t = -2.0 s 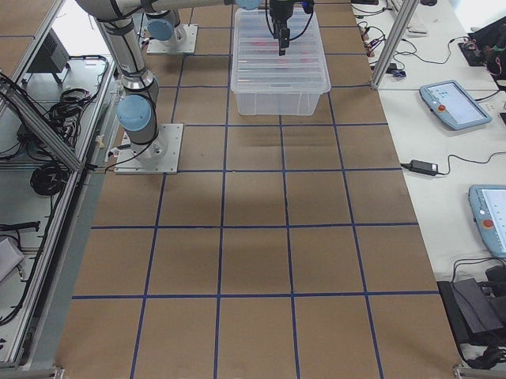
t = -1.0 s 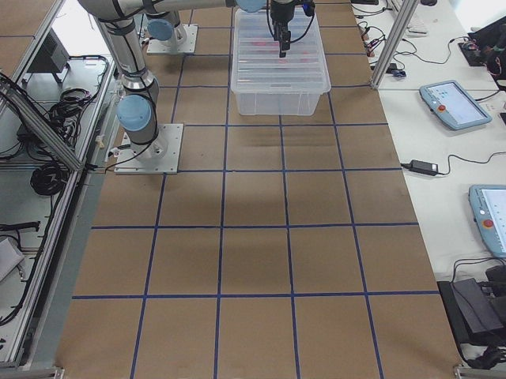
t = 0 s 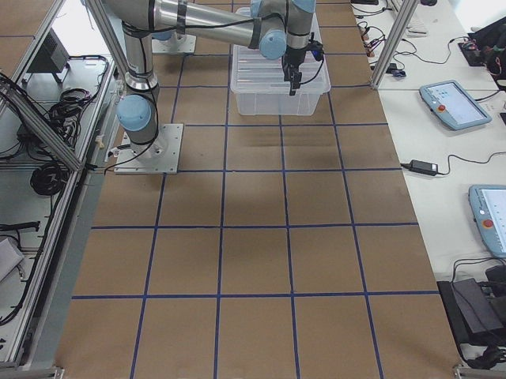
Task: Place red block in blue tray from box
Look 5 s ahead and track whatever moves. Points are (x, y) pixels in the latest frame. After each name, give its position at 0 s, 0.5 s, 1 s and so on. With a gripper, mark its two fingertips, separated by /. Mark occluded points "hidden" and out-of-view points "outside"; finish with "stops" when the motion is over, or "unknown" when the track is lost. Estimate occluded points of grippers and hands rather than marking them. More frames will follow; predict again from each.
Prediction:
clear plastic box lid: (280, 49) (280, 50) (281, 53) (281, 59) (281, 66) (281, 70) (281, 75) stops
robot's left gripper: outside outside outside outside outside outside outside/(282, 8) (277, 10)/(282, 19) (274, 16)/(279, 26) (272, 26)/(276, 35) (271, 34)/(276, 43)
robot's right gripper: (287, 81)/(292, 94) (286, 88)/(291, 101) (287, 94)/(292, 107) (288, 103)/(292, 117) (290, 110)/(293, 124) (290, 118)/(293, 133) (290, 123)/(292, 138) (290, 125)/(292, 141) (291, 123)/(292, 139) (294, 90)/(296, 107) (286, 52)/(288, 69)

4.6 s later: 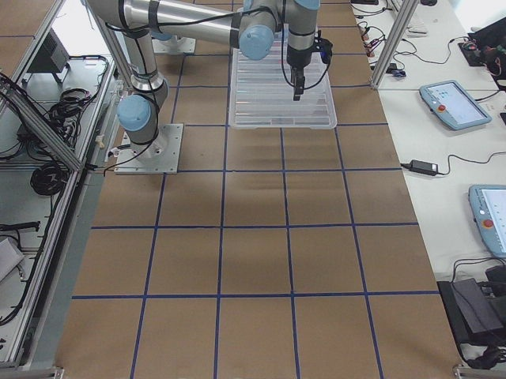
robot's left gripper: (271, 27)/(276, 36) (271, 35)/(276, 44) (271, 39)/(277, 48) (273, 41)/(279, 50) (274, 46)/(278, 51) (279, 40)/(282, 43) (285, 22)/(287, 25) (286, 1)/(288, 4) outside outside/(278, 1) (276, 10)/(276, 12)
robot's right gripper: (294, 83)/(297, 100) (285, 50)/(287, 68) (282, 47)/(283, 65) (282, 48)/(283, 65) (283, 50)/(284, 67) (288, 48)/(289, 65) (288, 48)/(289, 66) (288, 49)/(289, 67) (288, 61)/(289, 78) (287, 84)/(289, 104) (279, 105)/(281, 127)

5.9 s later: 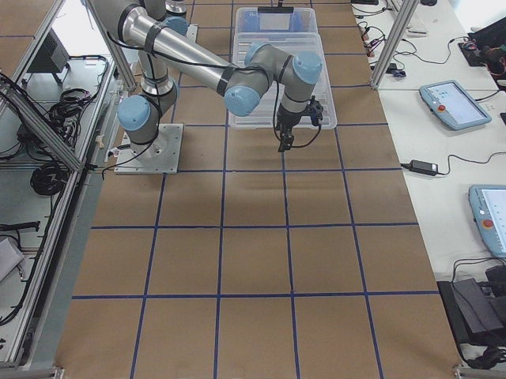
clear plastic box lid: (281, 78) (281, 78) (281, 76) (281, 71) (280, 62) (280, 55) (279, 50) stops
robot's left gripper: outside/(280, 6) outside outside outside outside outside stops
robot's right gripper: (279, 131)/(281, 151) (276, 133)/(279, 153) (275, 131)/(277, 151) (277, 123)/(279, 142) (279, 111)/(281, 129) (281, 99)/(283, 116) (280, 94)/(283, 110) (286, 82)/(290, 98) (279, 45)/(282, 61) (279, 41)/(280, 58) (279, 41)/(281, 57)

